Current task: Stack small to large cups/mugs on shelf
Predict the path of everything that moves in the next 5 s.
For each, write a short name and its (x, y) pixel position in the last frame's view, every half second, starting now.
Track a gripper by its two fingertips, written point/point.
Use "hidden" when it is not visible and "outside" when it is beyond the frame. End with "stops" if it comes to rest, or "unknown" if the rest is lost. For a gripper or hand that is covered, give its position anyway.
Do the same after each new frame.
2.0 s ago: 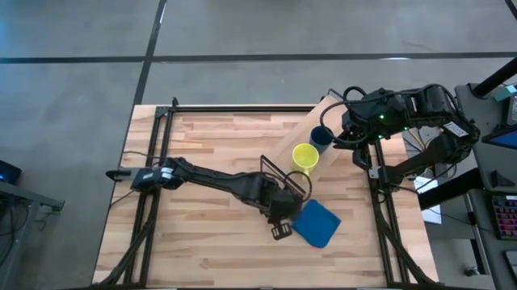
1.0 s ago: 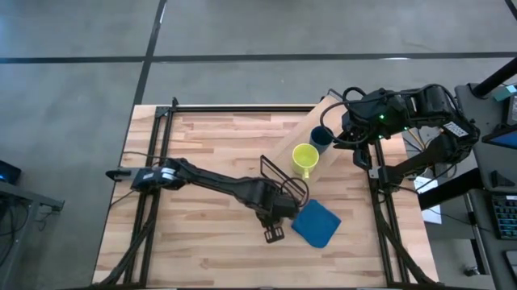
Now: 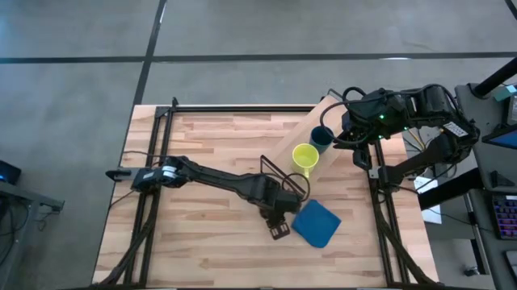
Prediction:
tall black cup: hidden hidden (276, 212) (276, 212) (276, 212) (276, 212) (276, 212) (276, 212) (286, 213) (299, 212) (325, 205)
robot's left gripper: (276, 217)/(278, 222) (288, 214)/(290, 218) (273, 179)/(276, 184) (259, 160)/(262, 165) (255, 158)/(258, 163) (254, 157)/(257, 162) (253, 155)/(257, 159) (253, 153)/(257, 157) stops
robot's right gripper: (333, 147)/(333, 143) (335, 157)/(334, 153) (313, 194)/(311, 190) (291, 209)/(289, 205) (282, 223)/(280, 220) (281, 221)/(279, 218) (282, 222)/(280, 219) (282, 222)/(280, 219) (286, 222)/(286, 222) (314, 229)/(314, 229) (338, 215)/(338, 215)

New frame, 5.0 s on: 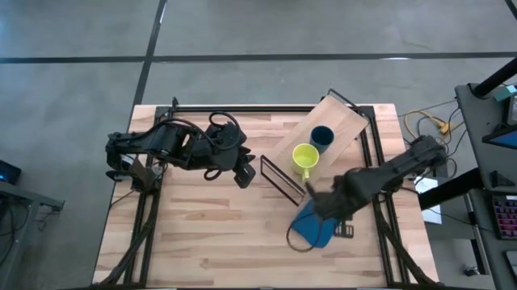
tall black cup: (325, 205) (337, 177) (348, 149) (353, 123) (352, 103) (352, 113) (350, 120) (345, 123) (342, 122) stops
robot's right gripper: (338, 215)/(338, 215) (351, 185)/(351, 185) (356, 155)/(356, 155) (364, 122)/(364, 122) (358, 103)/(358, 103) (353, 111)/(353, 111) (351, 118)/(351, 118) (345, 122)/(345, 122) (341, 121)/(341, 121) stops

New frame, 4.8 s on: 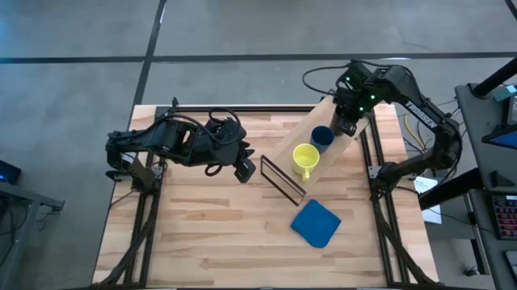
robot's left gripper: (250, 145)/(254, 149) (250, 145)/(254, 149) (250, 144)/(254, 149) (257, 138)/(260, 143) (257, 129)/(260, 134) (249, 125)/(251, 131) (257, 133)/(258, 142) (247, 129)/(248, 137) (228, 117)/(230, 126) (225, 138)/(225, 148) (193, 120)/(192, 129)
robot's right gripper: (338, 122)/(338, 122) (339, 119)/(340, 117) (340, 115)/(342, 112) (341, 108)/(342, 105) (354, 153)/(354, 150) (345, 167)/(344, 163) (351, 141)/(349, 136) (340, 136)/(340, 131) (335, 108)/(336, 103) (323, 100)/(323, 96) (324, 103)/(324, 99)

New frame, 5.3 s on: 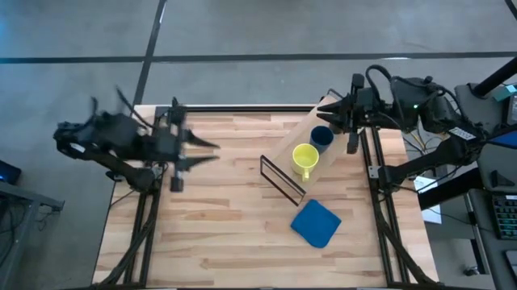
robot's left gripper: (213, 140)/(213, 148) (194, 143)/(194, 145) (202, 166)/(202, 168) (193, 161)/(193, 162) (198, 167)/(198, 169) (196, 169)/(196, 170) (205, 170)/(205, 171) (200, 163)/(200, 164) (195, 159)/(195, 160) (198, 161)/(198, 162) (199, 162)/(199, 163)
robot's right gripper: (317, 113)/(317, 109) (319, 124)/(319, 120) (339, 138)/(338, 134) (343, 142)/(343, 139) (343, 150)/(343, 148) (345, 154)/(345, 151) (337, 159)/(337, 156) (332, 162)/(332, 159) (328, 165)/(327, 163) stops

